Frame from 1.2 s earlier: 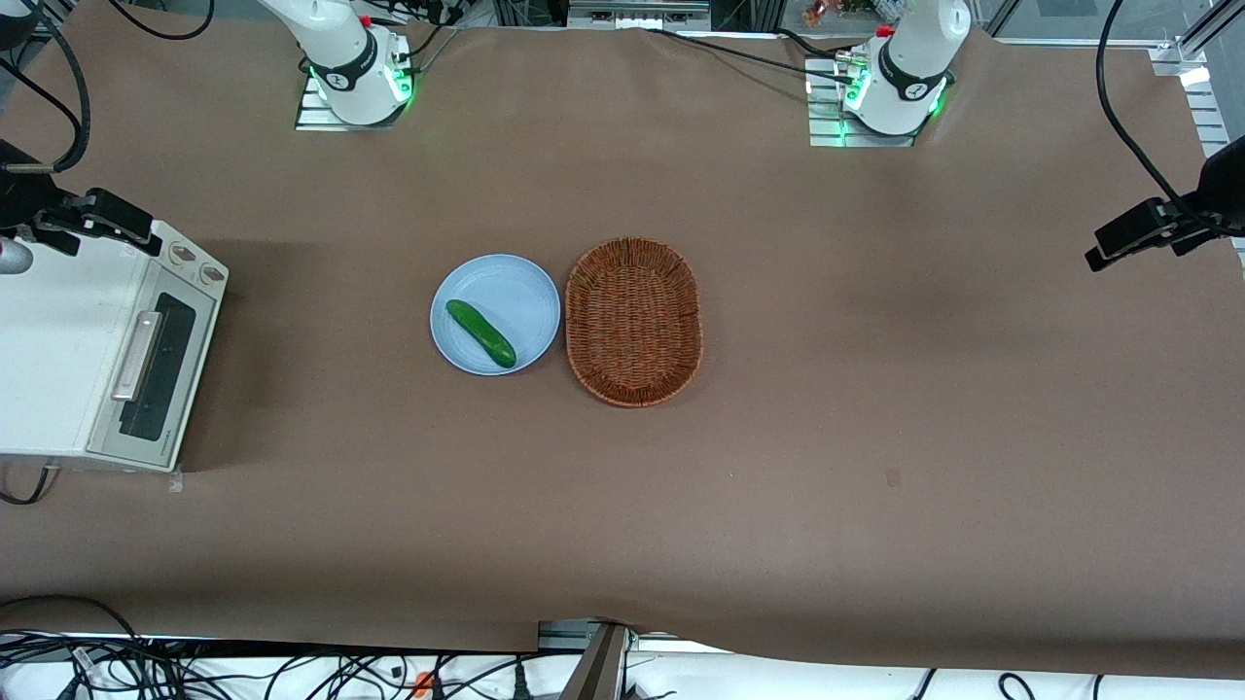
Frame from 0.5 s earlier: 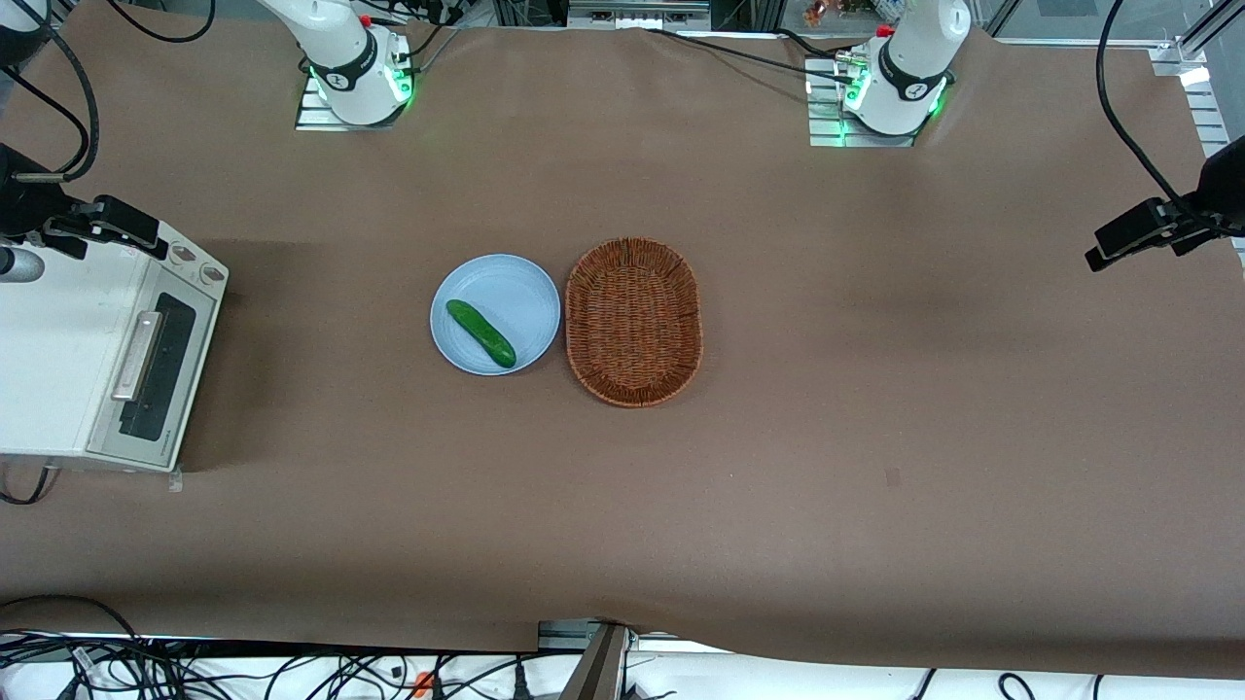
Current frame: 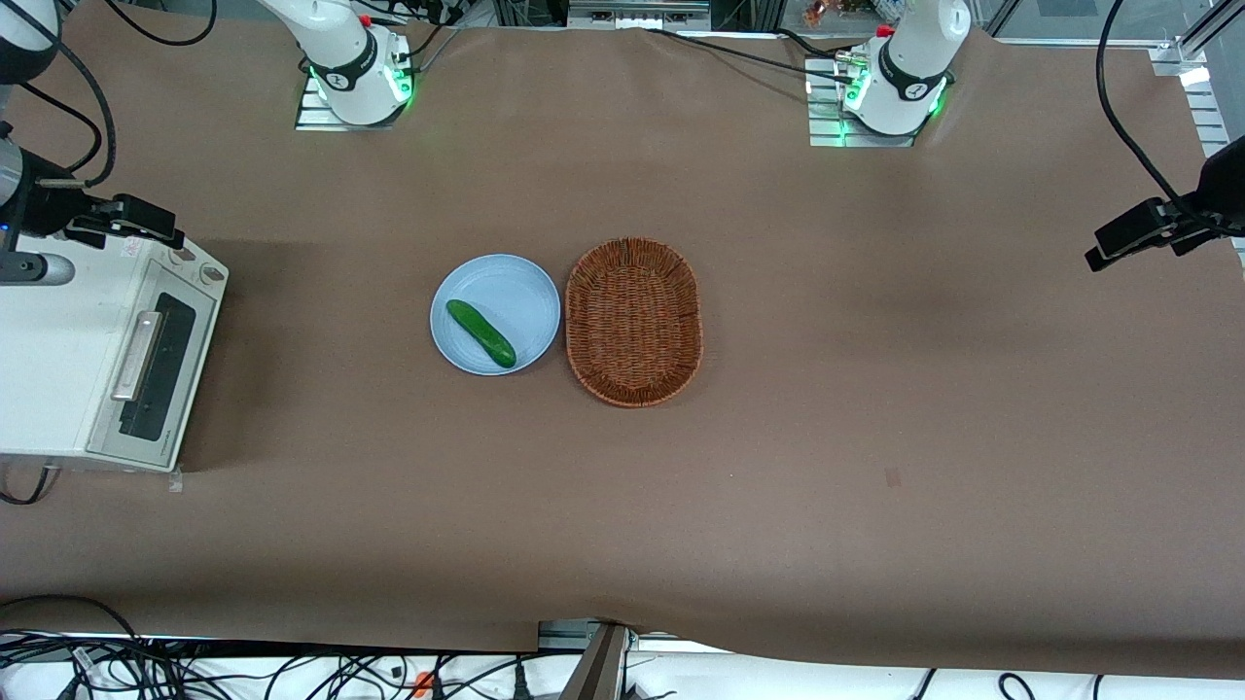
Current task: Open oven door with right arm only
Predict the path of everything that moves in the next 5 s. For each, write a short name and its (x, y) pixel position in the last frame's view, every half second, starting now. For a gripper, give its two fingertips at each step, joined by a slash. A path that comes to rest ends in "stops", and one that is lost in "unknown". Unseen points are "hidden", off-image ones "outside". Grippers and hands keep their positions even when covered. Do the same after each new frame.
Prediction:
oven door with glass window: (158, 366) (158, 366) (158, 366) (158, 366) (158, 366) (158, 366) (158, 366) (158, 366) (166, 366) (174, 366) (186, 367)
gripper: (107, 242)/(177, 242) (143, 263)/(194, 261) (181, 282)/(182, 281) (161, 319)/(162, 319) (142, 338)/(143, 338) (133, 344)/(133, 343) (129, 347)/(129, 346) (130, 348)/(130, 348) (150, 350)/(150, 350) (175, 354)/(175, 353) (200, 359)/(200, 358)

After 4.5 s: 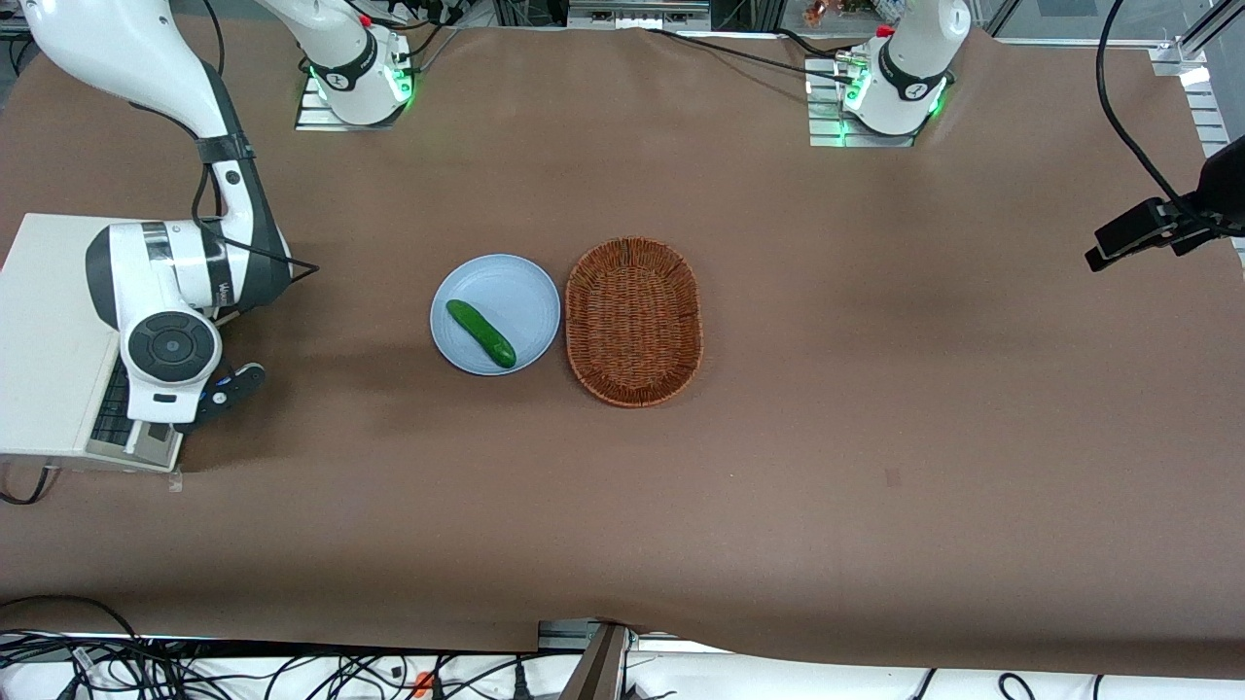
oven door with glass window: (175, 366) (187, 367) (204, 371) (222, 376) (235, 380) stops
gripper: (177, 354)/(177, 354) (201, 359)/(202, 359) (241, 369)/(242, 368) (283, 381)/(283, 381) (296, 385)/(297, 385) (302, 356)/(302, 356) (289, 360)/(305, 358) (226, 353)/(282, 343) (170, 311)/(232, 302) (110, 297)/(178, 290) (92, 285)/(160, 281)

